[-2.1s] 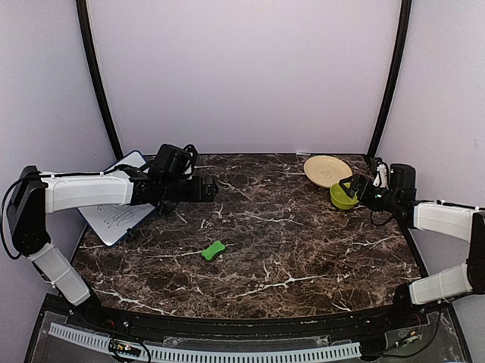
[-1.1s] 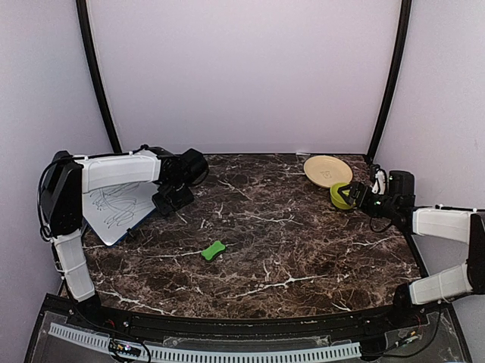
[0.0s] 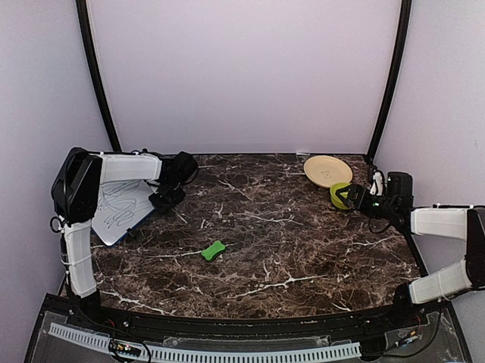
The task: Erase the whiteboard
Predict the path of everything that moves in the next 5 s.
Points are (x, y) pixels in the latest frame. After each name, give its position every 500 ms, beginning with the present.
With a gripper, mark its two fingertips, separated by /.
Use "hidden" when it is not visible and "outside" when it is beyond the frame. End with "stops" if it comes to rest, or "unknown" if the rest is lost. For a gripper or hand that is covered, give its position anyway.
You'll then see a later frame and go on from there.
blue-framed whiteboard: (118, 197) (118, 197) (118, 195) (136, 195) (167, 200) (184, 206) stops
robot's left gripper: (160, 209)/(169, 203) (161, 208)/(168, 203) (165, 206)/(167, 204) (185, 208)/(187, 206) (218, 216)/(221, 214) (232, 226)/(242, 218) (243, 227)/(261, 217) (234, 185)/(262, 174) (172, 176)/(196, 165) (152, 168)/(171, 155) (155, 168)/(173, 156)
robot's right gripper: (337, 192)/(353, 201) (336, 195)/(352, 204) (335, 195)/(351, 204) (335, 195)/(351, 203) (336, 192)/(352, 200) (337, 190)/(353, 198) (336, 190)/(351, 197) (315, 193)/(330, 193) (241, 232)/(248, 216) (218, 260)/(219, 240) (212, 262)/(210, 239)

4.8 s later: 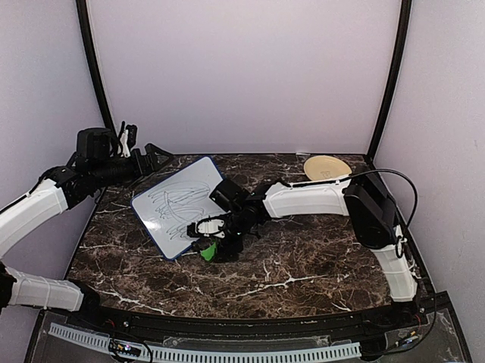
blue-framed whiteboard: (186, 206) (186, 206) (186, 206) (186, 206) (186, 206) (192, 210) (206, 214) (223, 217) (232, 219) stops
green eraser: (213, 250) (212, 252) (239, 249) (250, 231) (258, 218) (268, 207) (274, 204) (278, 206) (282, 204) (284, 201) (259, 204)
robot's left gripper: (155, 169)/(173, 157) (154, 168)/(172, 156) (135, 168)/(152, 156) (135, 183)/(142, 174) (163, 211)/(168, 203) (178, 219)/(183, 214) (200, 232)/(205, 229) (211, 228)/(216, 226) (224, 219)/(229, 218) (208, 209)/(213, 205) (193, 193)/(198, 189)
robot's right gripper: (215, 262)/(214, 238) (215, 259)/(214, 248) (239, 259)/(241, 250) (251, 233)/(254, 226) (256, 222)/(259, 215) (268, 212)/(272, 206) (275, 212)/(279, 206) (278, 212)/(283, 206) (281, 208)/(286, 202) (283, 208)/(289, 202) (258, 211)/(263, 204)

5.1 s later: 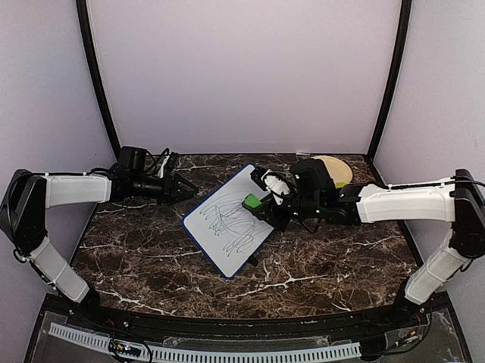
green eraser: (255, 205) (236, 201) (234, 200) (231, 202) (232, 202) (235, 202) (234, 201) (234, 200) (232, 202) (223, 204) (220, 205)
robot's left gripper: (194, 195)/(199, 191) (201, 200)/(206, 197) (208, 195)/(210, 195) (209, 196)/(211, 196) stops
robot's right gripper: (253, 211)/(259, 204) (232, 206)/(238, 199) (230, 205)/(237, 197) (228, 207)/(235, 199) (225, 208)/(234, 197) (230, 210)/(241, 197) (229, 205)/(239, 192) (229, 205)/(236, 196) (230, 205)/(234, 199) (219, 208)/(223, 201) (217, 209)/(221, 203)

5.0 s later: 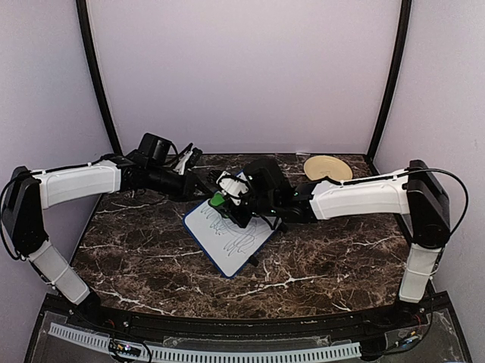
green eraser: (221, 203) (206, 225) (217, 214) (216, 213) (236, 199) (234, 201) (221, 214) (235, 205) (257, 192) (260, 191) (230, 211)
robot's right gripper: (217, 208)/(221, 202) (205, 227)/(208, 221) (216, 215)/(219, 210) (210, 216)/(214, 212) (235, 200)/(239, 196) (237, 198)/(241, 194) (212, 222)/(216, 217) (238, 201)/(242, 197) (257, 190)/(261, 187) (257, 192)/(261, 189) (223, 212)/(227, 208)

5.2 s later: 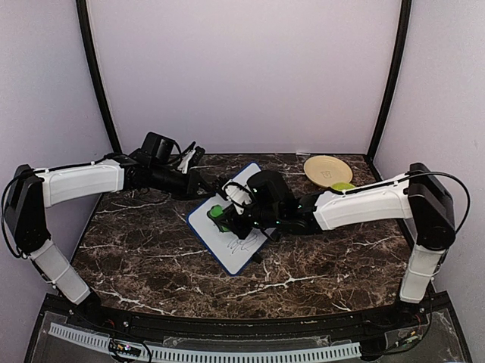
green eraser: (219, 218) (224, 215) (251, 194) (262, 192) (251, 199) (255, 198) (255, 198) (232, 213) (215, 230) (234, 210) (226, 215)
robot's right gripper: (216, 220)/(220, 215) (217, 219)/(221, 215) (249, 193)/(253, 190) (261, 192)/(265, 189) (241, 203)/(245, 200) (259, 196)/(263, 193) (257, 198)/(261, 195) (222, 222)/(226, 218) (212, 232)/(216, 227) (238, 209)/(242, 205) (219, 218)/(223, 214)

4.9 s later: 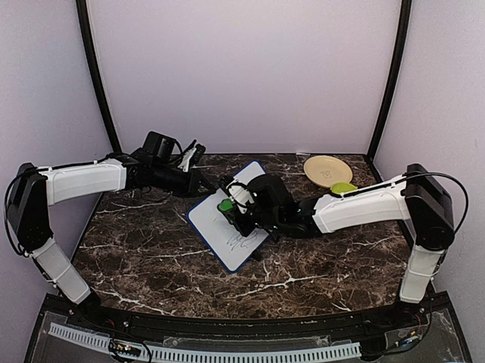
green eraser: (228, 211) (220, 224) (239, 214) (247, 215) (255, 215) (258, 211) (243, 225) (240, 229) (242, 228) (234, 236) (240, 231)
robot's right gripper: (226, 213)/(230, 209) (215, 226)/(220, 222) (234, 214)/(239, 210) (223, 226)/(227, 222) (257, 212)/(262, 209) (263, 208)/(267, 205) (232, 233)/(236, 229) (238, 230)/(242, 226) (242, 228)/(246, 224) (231, 238)/(235, 234) (235, 233)/(240, 229)

